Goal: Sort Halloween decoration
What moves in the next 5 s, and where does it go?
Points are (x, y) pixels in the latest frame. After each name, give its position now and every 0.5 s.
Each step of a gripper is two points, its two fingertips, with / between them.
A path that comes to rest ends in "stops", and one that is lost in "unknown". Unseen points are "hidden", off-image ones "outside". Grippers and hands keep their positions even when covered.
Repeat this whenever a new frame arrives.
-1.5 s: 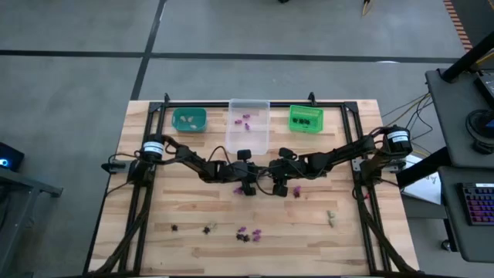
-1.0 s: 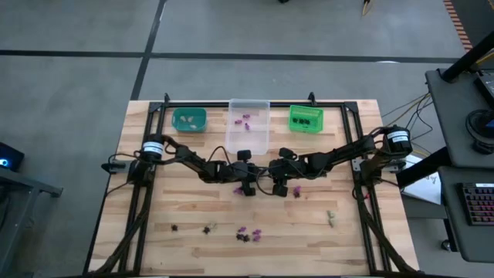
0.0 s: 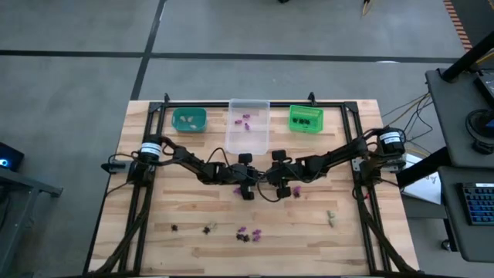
black toy spider: (262, 177) (262, 177) (262, 178) hidden hidden hidden hidden hidden (310, 119) stops
robot's left gripper: (263, 177)/(263, 177) (264, 177)/(264, 177) (263, 175)/(263, 177) (257, 170)/(257, 175) (248, 167)/(248, 172) (243, 163)/(244, 168) (241, 164)/(242, 169) (218, 185)/(219, 189) (204, 208)/(206, 212) (206, 220)/(209, 223) (210, 217)/(214, 220)
robot's right gripper: (269, 177)/(268, 171) (268, 177)/(267, 173) (268, 176)/(268, 176) (272, 163)/(272, 163) (297, 123)/(297, 123) (309, 117)/(310, 117) (305, 117)/(310, 114) (288, 125)/(291, 121) (283, 149)/(285, 145) stops

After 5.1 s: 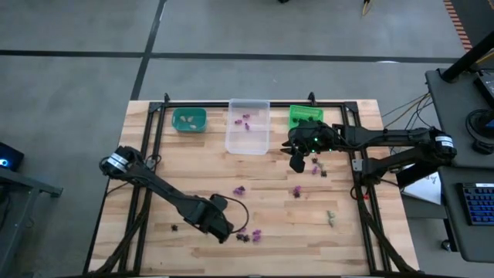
robot's left gripper: (211, 217)/(216, 221) (211, 218)/(218, 223) (211, 219)/(217, 224) (213, 219)/(215, 221) (212, 201)/(213, 203) (204, 147)/(205, 148) (195, 115)/(197, 116) (191, 115)/(196, 119) (199, 118)/(204, 123) (214, 138)/(218, 144) (221, 178)/(223, 186)
robot's right gripper: (281, 150)/(282, 146) (282, 151)/(283, 147) (282, 151)/(283, 147) (282, 151)/(283, 147) (282, 150)/(283, 147) (281, 150)/(282, 147) (281, 150)/(282, 147) (279, 149)/(280, 146) (280, 152)/(281, 149) (282, 157)/(283, 154) (279, 161)/(280, 158)

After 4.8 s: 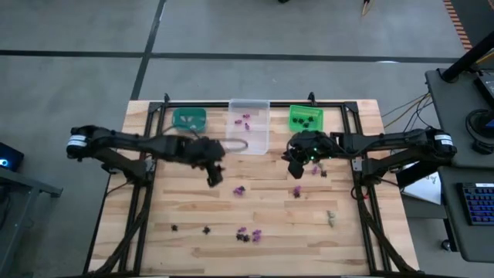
robot's left gripper: (221, 162)/(224, 169) (213, 195)/(215, 203) (207, 205)/(209, 213) (205, 212)/(206, 221) (203, 217)/(204, 226) (205, 213)/(206, 223) (206, 211)/(208, 220) stops
robot's right gripper: (282, 158)/(283, 155) (273, 164)/(274, 161) (256, 172)/(257, 169) (243, 190)/(243, 187) (235, 194)/(235, 190) (236, 190)/(237, 184) (236, 193)/(238, 185) (236, 193)/(237, 189) (234, 191)/(234, 190) (230, 177)/(230, 177) (233, 182)/(233, 181)

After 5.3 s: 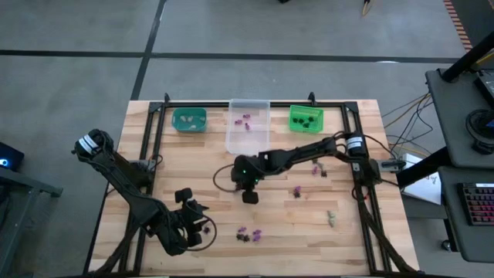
robot's left gripper: (208, 209)/(211, 218) (209, 209)/(211, 218) (209, 209)/(212, 218) (210, 209)/(213, 218) (210, 209)/(213, 218) (211, 210)/(213, 219) (212, 207)/(215, 216) (184, 220)/(190, 226) (171, 226)/(178, 230) (172, 226)/(178, 229) (175, 226)/(176, 227)
robot's right gripper: (237, 188)/(236, 188) (237, 190)/(236, 184) (245, 183)/(245, 176) (243, 180)/(243, 178) (238, 157)/(238, 157) (252, 110)/(252, 110) (252, 110)/(254, 107) (256, 121)/(260, 116) (251, 147)/(253, 141) (251, 154)/(252, 147) (251, 158)/(251, 151)

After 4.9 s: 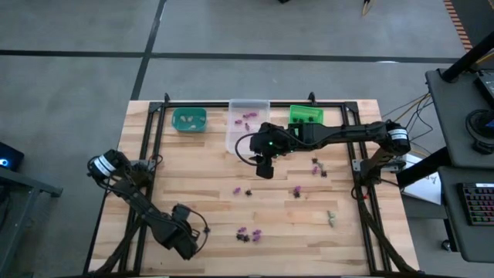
robot's left gripper: (175, 227)/(177, 228) (185, 222)/(185, 222) (196, 209)/(196, 209) (178, 225)/(179, 225) (172, 224)/(178, 229) (172, 224)/(177, 228) (175, 226)/(177, 228) (180, 225)/(180, 225) (190, 218)/(190, 218) (184, 226)/(184, 226) (186, 226)/(186, 226)
robot's right gripper: (251, 158)/(251, 151) (258, 165)/(258, 159) (260, 180)/(261, 174) (258, 182)/(259, 176) (258, 183)/(259, 178) (257, 183)/(257, 178) (256, 183)/(256, 178) (256, 183)/(256, 178) (256, 184)/(256, 181) (253, 182)/(253, 178) (243, 177)/(243, 173)

